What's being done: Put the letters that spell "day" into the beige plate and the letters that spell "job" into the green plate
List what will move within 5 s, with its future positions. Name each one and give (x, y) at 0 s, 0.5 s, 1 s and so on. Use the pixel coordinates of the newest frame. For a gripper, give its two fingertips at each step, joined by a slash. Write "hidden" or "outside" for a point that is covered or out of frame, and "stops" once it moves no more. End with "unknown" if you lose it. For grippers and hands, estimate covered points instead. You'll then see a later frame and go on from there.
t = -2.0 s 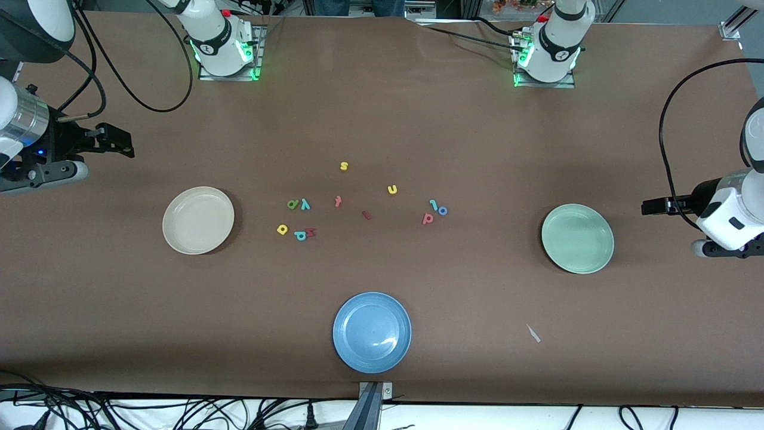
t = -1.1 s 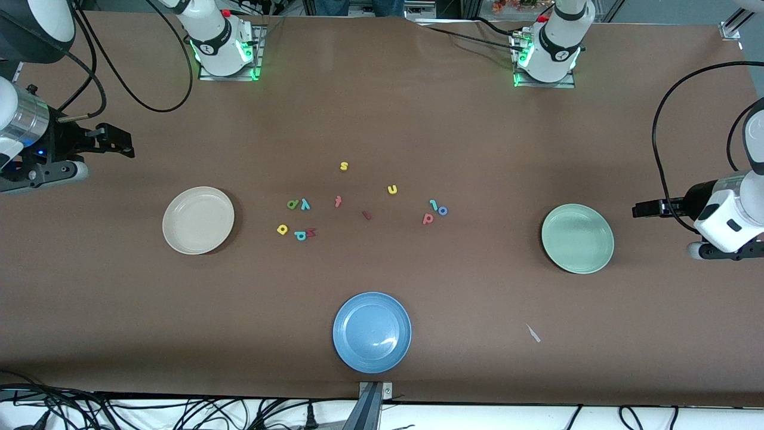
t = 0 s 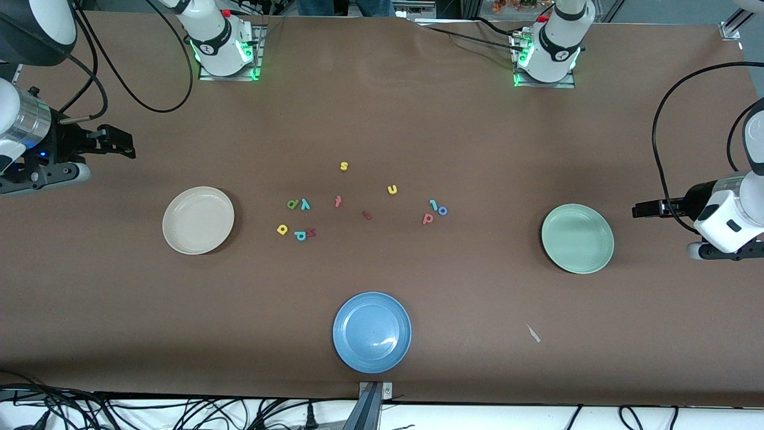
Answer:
robot's left gripper: (635, 212)/(675, 210) (635, 212)/(675, 210) (624, 212)/(664, 209) (573, 219)/(609, 210) (523, 228)/(551, 209) (477, 234)/(494, 212) (448, 235)/(461, 211) (437, 227)/(448, 206) (436, 222)/(444, 205) stops
robot's right gripper: (87, 164)/(132, 155) (99, 170)/(143, 160) (144, 180)/(187, 172) (196, 195)/(236, 189) (222, 218)/(258, 215) (246, 222)/(278, 218) (254, 226)/(284, 221) (261, 233)/(290, 227) (268, 234)/(295, 228) (269, 234)/(293, 228) (274, 234)/(289, 230)

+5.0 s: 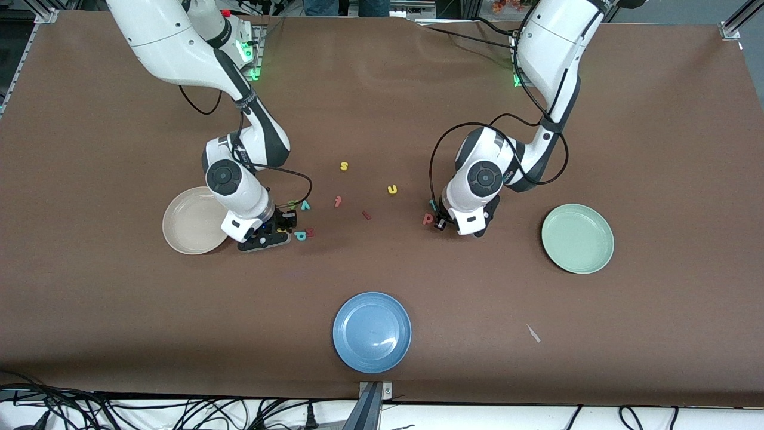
yellow letter d: (282, 229) hidden hidden hidden hidden hidden (199, 232) stops
robot's left gripper: (437, 218)/(442, 210) (442, 213)/(446, 206) (499, 216)/(504, 209) (579, 217)/(586, 212) (570, 225)/(579, 218) (564, 237)/(588, 218) (494, 221)/(520, 201) (443, 205)/(467, 187) (430, 202)/(450, 188) (427, 205)/(444, 193) (427, 207)/(442, 198)
robot's right gripper: (274, 234)/(289, 230) (277, 233)/(288, 231) (274, 231)/(284, 228) (242, 235)/(252, 231) (199, 227)/(210, 221) (185, 220)/(197, 214) (180, 222)/(204, 210) (229, 216)/(254, 208) (267, 219)/(291, 213) (269, 218)/(293, 212) (275, 210)/(298, 206)

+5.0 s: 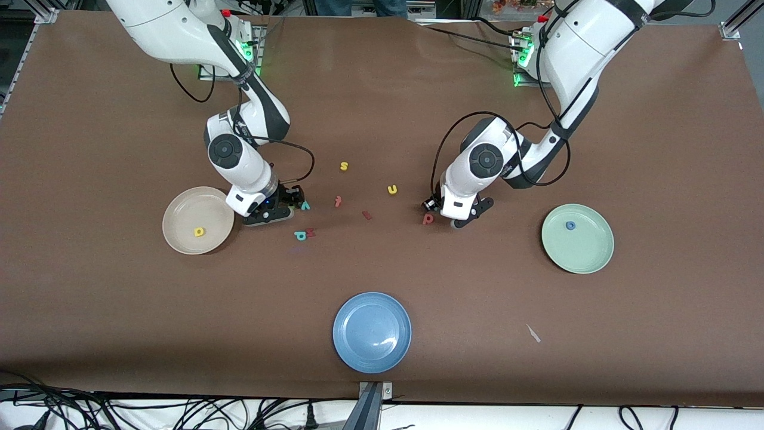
green letter a: hidden hidden hidden hidden hidden (291, 205) (288, 205) (282, 204) (260, 205) (216, 213) (204, 220)
teal letter j: hidden hidden hidden hidden (507, 216) (572, 223) (561, 232) hidden hidden (556, 232) (556, 232)
robot's left gripper: (427, 207)/(442, 198) (431, 207)/(440, 201) (432, 206)/(436, 203) (434, 206)/(436, 204) (499, 214)/(502, 213) (570, 222)/(573, 221) (563, 231)/(566, 230) (550, 240)/(571, 229) (484, 231)/(506, 210) (440, 229)/(459, 210) (419, 227)/(442, 213)
robot's right gripper: (275, 210)/(298, 206) (277, 211)/(299, 206) (278, 213)/(300, 208) (281, 213)/(298, 209) (281, 210)/(297, 206) (279, 203)/(294, 200) (284, 202)/(291, 200) (285, 200)/(288, 200) (264, 196)/(268, 195) (208, 206)/(211, 205) (192, 208)/(205, 202)

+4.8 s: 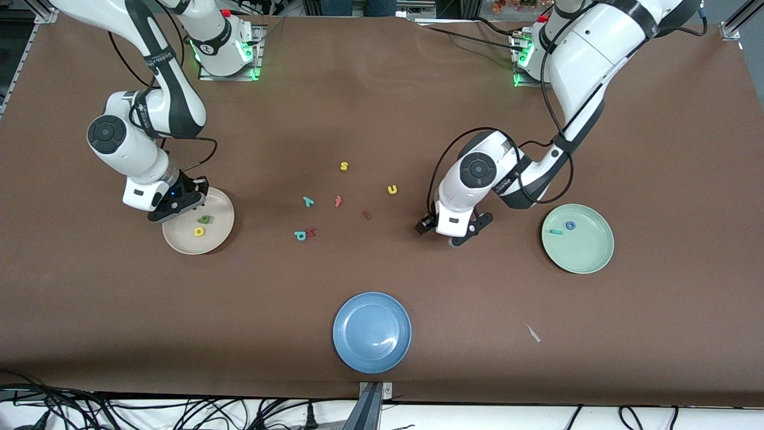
teal letter y: (309, 202) (309, 202) (309, 202) (309, 202) hidden hidden hidden hidden hidden hidden (207, 222)
robot's left gripper: (423, 230)/(445, 214) (419, 225)/(440, 214) (417, 222)/(438, 211) (418, 225)/(437, 215) (419, 224)/(434, 216) (420, 223)/(431, 218) (433, 226)/(443, 220) (502, 222)/(513, 215) (590, 224)/(603, 218) (592, 239)/(603, 235) (598, 247)/(623, 238)
robot's right gripper: (195, 207)/(201, 204) (196, 210)/(217, 201) (241, 203)/(264, 196) (272, 199)/(295, 194) (296, 200)/(318, 196) (300, 201)/(322, 197) (302, 201)/(321, 198) (306, 202)/(315, 200) (309, 201)/(313, 200) (278, 205)/(283, 204) (219, 217)/(223, 215)

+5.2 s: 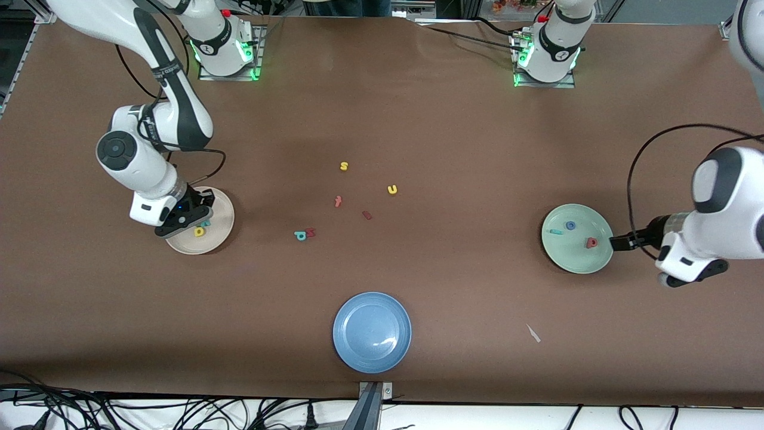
robot's left gripper: (613, 240)/(648, 228) (646, 223)/(688, 211) (637, 214)/(682, 206) (635, 214)/(679, 206) (622, 215)/(667, 208) (616, 226)/(663, 224) (616, 229)/(663, 232) stops
robot's right gripper: (201, 219)/(205, 217) (189, 220)/(208, 211) (184, 221)/(212, 209) (189, 219)/(218, 210) (188, 214)/(218, 206) (185, 214)/(215, 206) (176, 216)/(208, 207) (175, 218)/(207, 210) (172, 220)/(208, 210) stops

